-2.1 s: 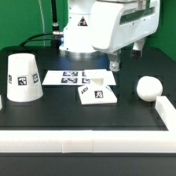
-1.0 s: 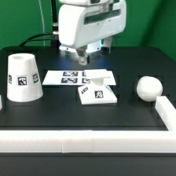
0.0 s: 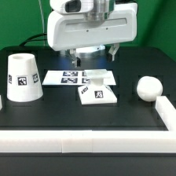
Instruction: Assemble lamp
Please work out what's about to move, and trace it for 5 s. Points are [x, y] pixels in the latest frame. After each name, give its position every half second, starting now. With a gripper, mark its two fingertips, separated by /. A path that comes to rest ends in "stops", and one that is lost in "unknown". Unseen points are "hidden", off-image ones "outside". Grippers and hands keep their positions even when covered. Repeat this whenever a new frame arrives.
white square lamp base: [97, 89] [97, 89] [97, 89] [97, 89] [100, 92] [111, 101] [125, 110] [144, 119] [150, 122] stops
gripper: [79, 65]/[106, 61] [80, 65]/[110, 63] [80, 74]/[110, 73] [81, 78]/[109, 76] [84, 78]/[106, 76] [87, 82]/[110, 80] [108, 96]/[135, 94] [131, 107]/[160, 104] [137, 110]/[166, 107] [132, 110]/[170, 106] [131, 85]/[166, 84]

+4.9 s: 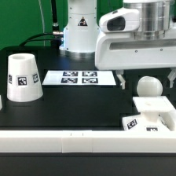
white lamp bulb: [149, 88] [149, 88] [149, 88] [149, 88] [149, 88] [149, 88] [149, 88] [148, 88] [148, 88] [144, 88] [140, 88]
gripper: [129, 90]/[164, 88] [138, 78]/[169, 78] [137, 79]/[168, 77] [136, 79]/[166, 77] [135, 81]/[164, 79] [133, 84]/[162, 82] [133, 85]/[162, 83] [136, 85]/[159, 83] [136, 84]/[159, 82] [134, 70]/[156, 67] [135, 59]/[157, 57]

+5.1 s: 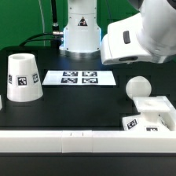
white lamp bulb: [139, 88] [134, 88] [135, 88] [138, 88] [141, 88] [138, 88] [134, 88] [134, 88] [134, 87] [134, 87] [134, 75]
gripper: [135, 60]/[157, 57] [127, 70]/[157, 66] [120, 71]/[150, 68] [113, 69]/[142, 71] [118, 71]/[148, 73] [124, 77]/[154, 79] [122, 83]/[151, 84] [120, 87]/[148, 88] [120, 89]/[148, 90] [122, 89]/[145, 89] [123, 68]/[148, 67]

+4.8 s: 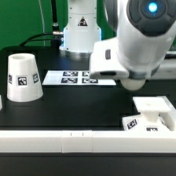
white lamp bulb: [133, 78] [137, 69] [142, 57] [147, 52] [150, 54] [151, 54] [152, 53] [152, 54] [153, 53] [155, 57] [158, 65]
gripper: [120, 79]/[144, 79] [124, 65]/[150, 64] [127, 67]/[153, 65] [131, 51]/[161, 48] [134, 55]/[163, 53] [137, 54]/[165, 52] [139, 52]/[165, 51] [139, 52]/[165, 53] [141, 49]/[166, 51] [142, 51]/[166, 54] [147, 61]/[171, 63]

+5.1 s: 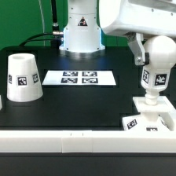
white square lamp base: [150, 122] [149, 120] [148, 119] stops
white lamp bulb: [158, 67] [156, 73] [154, 78] [153, 78] [153, 77] [153, 77] [153, 77] [151, 77] [150, 77] stops
gripper: [147, 63]/[171, 65] [146, 68]/[169, 69] [144, 74]/[166, 75] [143, 73]/[169, 74] [143, 52]/[171, 54] [142, 48]/[170, 49] [143, 56]/[170, 54] [142, 63]/[168, 59] [136, 69]/[164, 64] [138, 69]/[160, 66] [137, 69]/[163, 66]

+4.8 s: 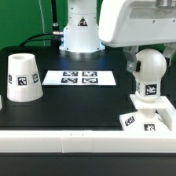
white square lamp base: [147, 119] [148, 120] [148, 120] stops
white lamp bulb: [149, 78] [148, 77] [148, 77] [149, 78] [152, 79] [153, 80] [153, 80] [153, 80] [153, 80] [152, 80] [152, 80]
gripper: [138, 69]/[161, 66] [135, 68]/[166, 68] [132, 66]/[166, 69] [134, 65]/[165, 70] [140, 66]/[163, 73] [138, 63]/[169, 71] [135, 65]/[174, 67] [133, 68]/[174, 65] [134, 71]/[168, 65] [134, 74]/[158, 65] [140, 75]/[150, 65]

